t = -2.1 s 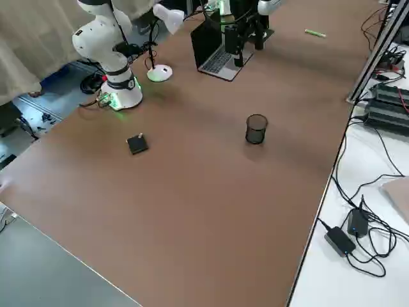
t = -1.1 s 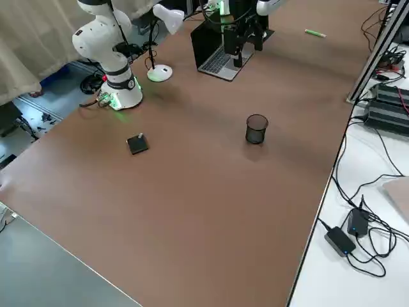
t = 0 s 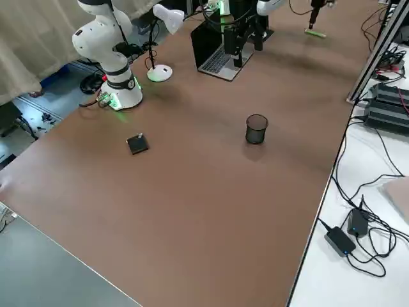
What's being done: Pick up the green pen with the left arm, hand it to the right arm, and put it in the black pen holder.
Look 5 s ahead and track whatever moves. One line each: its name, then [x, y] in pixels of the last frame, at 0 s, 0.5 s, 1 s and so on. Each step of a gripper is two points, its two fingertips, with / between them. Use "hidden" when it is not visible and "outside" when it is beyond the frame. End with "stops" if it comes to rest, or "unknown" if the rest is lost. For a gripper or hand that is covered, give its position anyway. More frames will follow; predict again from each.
left gripper: [238, 67]/[258, 50] [238, 67]/[258, 50] [238, 67]/[258, 50] [238, 67]/[258, 50] [243, 61]/[263, 45] [249, 56]/[268, 40] [271, 34]/[295, 20] [287, 20]/[311, 9] [291, 20]/[313, 11] [296, 20]/[314, 12] [299, 20]/[313, 14]

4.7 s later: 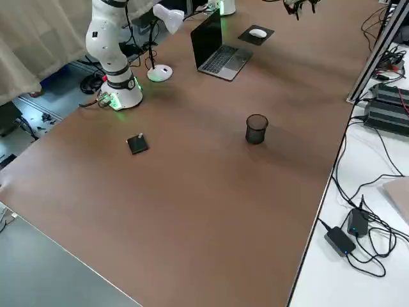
green pen: hidden hidden hidden hidden hidden hidden hidden [284, 92] [277, 107] [272, 112] [267, 117]
left gripper: [298, 20]/[314, 13] [299, 20]/[312, 14] [301, 19]/[310, 16] [302, 19]/[307, 17] [305, 22]/[310, 20] [304, 40]/[307, 37] [301, 68]/[300, 64] [297, 91]/[292, 86] [289, 104]/[284, 100] [284, 109]/[278, 106] [279, 114]/[273, 111]

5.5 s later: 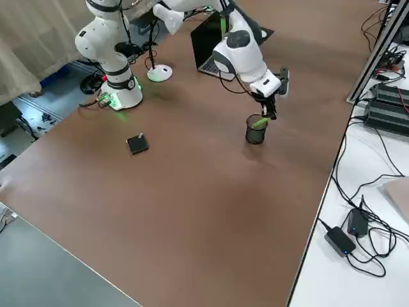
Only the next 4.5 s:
left gripper: [273, 119]/[268, 116] [272, 122]/[266, 119] [271, 126]/[265, 122] [277, 113]/[272, 108] [282, 100]/[278, 95] [283, 88]/[280, 82] [260, 78]/[266, 67] [238, 68]/[253, 52] [234, 66]/[250, 50] [234, 67]/[250, 50]

